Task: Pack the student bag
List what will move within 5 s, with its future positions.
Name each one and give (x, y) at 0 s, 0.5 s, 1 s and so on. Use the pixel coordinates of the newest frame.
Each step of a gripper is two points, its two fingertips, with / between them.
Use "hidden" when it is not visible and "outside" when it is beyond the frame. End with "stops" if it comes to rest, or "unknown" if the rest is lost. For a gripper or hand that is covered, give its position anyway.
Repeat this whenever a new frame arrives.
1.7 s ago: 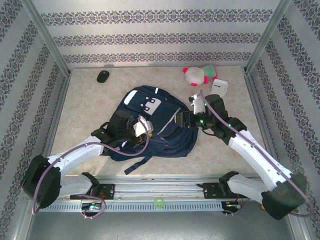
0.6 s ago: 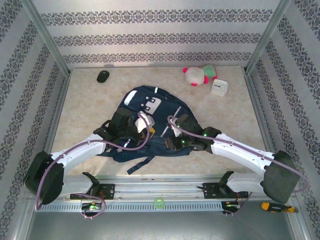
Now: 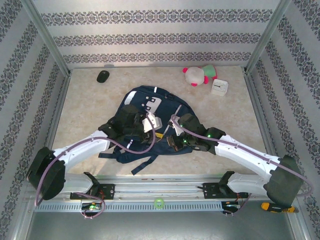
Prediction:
robot's left gripper: (160, 125)/(162, 135) (161, 128)/(161, 129) (160, 127)/(162, 138) (164, 131)/(165, 135) (163, 133)/(163, 133) (163, 133)/(163, 133) (159, 132)/(159, 132) (151, 127)/(155, 136) (115, 140)/(123, 139) (113, 121)/(123, 119) (128, 115)/(135, 127)
robot's right gripper: (169, 141)/(169, 141) (174, 139)/(174, 139) (174, 139)/(174, 139) (174, 137)/(174, 137) (175, 136)/(175, 136) (173, 136)/(174, 135) (178, 131)/(178, 131) (182, 135)/(182, 135) (171, 144)/(171, 144) (154, 149)/(154, 149) (153, 148)/(153, 148)

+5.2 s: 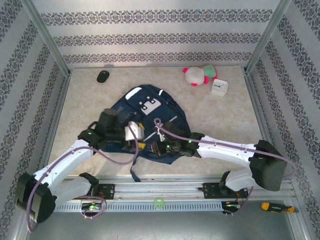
robot's left gripper: (143, 129)/(144, 143) (149, 137)/(149, 141) (148, 138)/(148, 139) (149, 139)/(149, 140) (152, 139)/(152, 139) (151, 137)/(152, 141) (151, 136)/(151, 136) (151, 136)/(151, 136) (146, 139)/(146, 139) (120, 127)/(130, 132) (110, 136)/(119, 133)
robot's right gripper: (153, 147)/(153, 147) (153, 145)/(153, 145) (165, 134)/(165, 134) (159, 142)/(164, 140) (153, 143)/(158, 141) (157, 141)/(157, 141) (160, 137)/(160, 137) (161, 136)/(161, 136) (176, 131)/(176, 131) (171, 136)/(171, 136) (163, 143)/(163, 143)

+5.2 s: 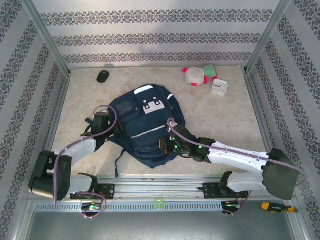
navy blue backpack: (147, 125) (149, 124) (147, 124) (145, 125) (143, 125) (143, 125) (143, 125) (141, 127) (142, 126) (147, 121) (152, 115)
robot's left gripper: (111, 127)/(120, 124) (114, 106)/(125, 112) (148, 131)/(150, 144) (147, 134)/(148, 135) (141, 132)/(142, 138) (160, 126)/(162, 137) (163, 132)/(163, 132) (158, 135)/(158, 136) (155, 133)/(157, 145) (122, 130)/(135, 132) (127, 126)/(138, 125)
robot's right gripper: (160, 143)/(160, 143) (159, 142)/(159, 142) (159, 142)/(159, 142) (162, 137)/(162, 137) (172, 132)/(172, 132) (171, 134)/(171, 134) (174, 131)/(174, 131) (173, 127)/(173, 127) (174, 120)/(177, 120) (169, 112)/(175, 112) (167, 124)/(173, 124)

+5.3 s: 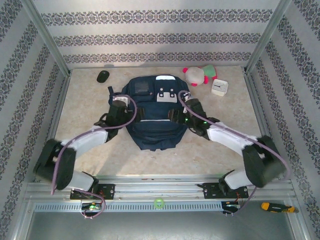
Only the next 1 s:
robot's left gripper: (124, 110)/(140, 110) (86, 121)/(105, 120) (88, 109)/(106, 108)
robot's right gripper: (172, 113)/(182, 114) (204, 108)/(221, 109) (205, 115)/(222, 114)

